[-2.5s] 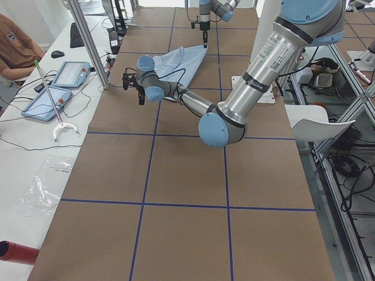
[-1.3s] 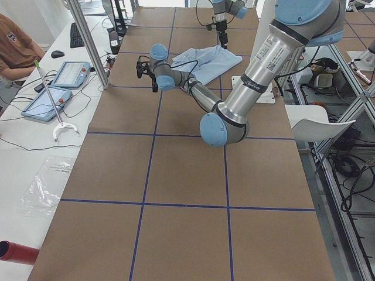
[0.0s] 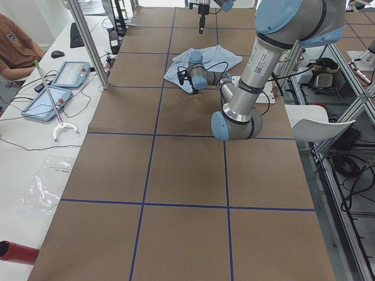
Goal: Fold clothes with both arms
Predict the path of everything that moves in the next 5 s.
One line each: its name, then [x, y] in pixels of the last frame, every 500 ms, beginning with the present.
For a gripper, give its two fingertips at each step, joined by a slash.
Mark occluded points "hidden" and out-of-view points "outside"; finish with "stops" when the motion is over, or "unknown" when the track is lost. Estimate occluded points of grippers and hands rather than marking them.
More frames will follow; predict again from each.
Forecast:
light blue shirt: [203, 66] [203, 66] [203, 66] [201, 67] [193, 72] [186, 76] [180, 79] [173, 82] stops
robot's left gripper: [194, 94]/[191, 85] [194, 93]/[192, 87] [193, 90]/[192, 88] [188, 88]/[188, 88] [170, 90]/[170, 89] [147, 92]/[147, 92] [136, 92]/[136, 92] [134, 92]/[134, 91] [132, 95]/[133, 87] [139, 98]/[141, 87] [153, 99]/[154, 87]
robot's right gripper: [201, 35]/[200, 34] [201, 34]/[200, 33] [200, 34]/[200, 33] [200, 33]/[199, 32] [199, 33]/[199, 32] [198, 32]/[198, 31] [197, 33]/[197, 32] [196, 34]/[196, 33] [193, 37]/[193, 35] [190, 47]/[190, 44] [193, 62]/[193, 56]

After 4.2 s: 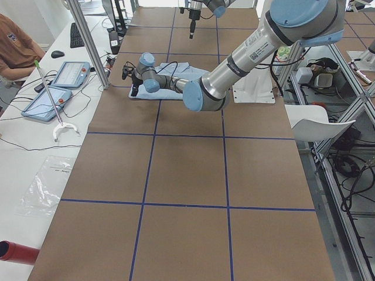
robot's left gripper: [133, 96]/[134, 85] [145, 100]/[146, 88] [156, 99]/[157, 86] [158, 100]/[159, 87] [160, 101]/[162, 88] stops
robot's right gripper: [191, 40]/[191, 38] [191, 53]/[190, 48] [196, 68]/[194, 60] [202, 76]/[199, 68] [205, 79]/[202, 70] [206, 79]/[202, 70] [202, 76]/[199, 67] [202, 68]/[198, 59] [201, 63]/[197, 54] [195, 70]/[191, 62] [193, 75]/[189, 66]

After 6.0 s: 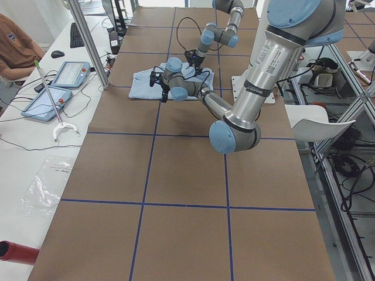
robot's left gripper: [163, 101]/[164, 89] [163, 99]/[165, 87] [163, 96]/[165, 83] [163, 95]/[165, 83] [163, 94]/[165, 81] [163, 93]/[165, 80] [163, 92]/[165, 79] [163, 90]/[165, 78] [163, 88]/[165, 76] [163, 88]/[165, 75] [171, 87]/[172, 74]
robot's right gripper: [195, 76]/[191, 67] [188, 69]/[184, 60] [179, 55]/[176, 46] [170, 57]/[167, 48] [162, 68]/[159, 60] [166, 75]/[161, 66] [168, 77]/[164, 69] [166, 74]/[162, 66] [160, 65]/[156, 57] [157, 58]/[153, 51] [163, 54]/[160, 47]

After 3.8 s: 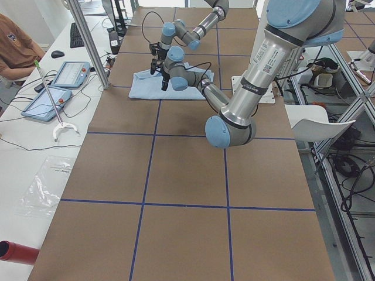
robot's left gripper: [163, 89]/[165, 77] [163, 88]/[165, 75] [165, 87]/[166, 74] [184, 88]/[183, 76] [205, 93]/[201, 82] [213, 98]/[209, 88] [214, 99]/[210, 91] [212, 100]/[209, 93] [211, 98]/[209, 95] [211, 92]/[210, 92] [211, 91]/[211, 90]
robot's right gripper: [163, 70]/[159, 62] [158, 60]/[154, 52] [159, 57]/[155, 50] [172, 49]/[170, 44] [185, 44]/[184, 39] [189, 45]/[188, 41] [189, 46]/[189, 42] [189, 46]/[189, 42] [189, 46]/[189, 42] [191, 48]/[191, 44] [198, 59]/[200, 55]

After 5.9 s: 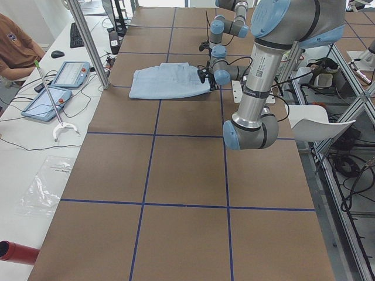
light blue shirt: [171, 82] [171, 82] [171, 82] [171, 82] [171, 82] [171, 82] [171, 82] [173, 82] [181, 83] [189, 83] [191, 84]
robot's left gripper: [211, 91]/[211, 90] [211, 90]/[211, 90] [211, 90]/[211, 90] [211, 90]/[211, 90] [211, 90]/[211, 90] [211, 90]/[210, 90] [210, 91]/[210, 90] [210, 89]/[210, 89] [219, 81]/[219, 80] [231, 75]/[231, 75] [214, 74]/[214, 74]
robot's right gripper: [210, 73]/[215, 67] [209, 77]/[215, 70] [209, 78]/[214, 72] [209, 79]/[215, 72] [210, 79]/[215, 73] [211, 78]/[214, 75] [211, 75]/[211, 75] [212, 73]/[212, 73] [221, 68]/[221, 68] [227, 59]/[227, 59] [212, 60]/[212, 60]

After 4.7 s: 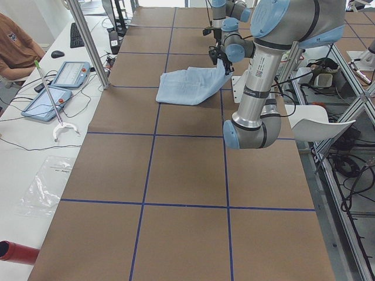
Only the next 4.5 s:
light blue shirt: [193, 84] [188, 84] [184, 85] [183, 85] stops
robot's left gripper: [227, 75]/[227, 75] [201, 75]/[201, 75] [182, 80]/[182, 80] [174, 82]/[174, 81] [171, 83]/[171, 83] [167, 88]/[167, 88] [165, 89]/[165, 89] [158, 94]/[156, 87] [155, 99]/[152, 87] [145, 115]/[146, 102]
robot's right gripper: [221, 60]/[221, 60] [202, 61]/[202, 61] [189, 61]/[189, 61] [176, 64]/[176, 64] [170, 67]/[170, 67] [166, 71]/[166, 71] [164, 73]/[165, 73] [162, 73]/[166, 70] [157, 65]/[162, 59] [152, 43]/[153, 36]

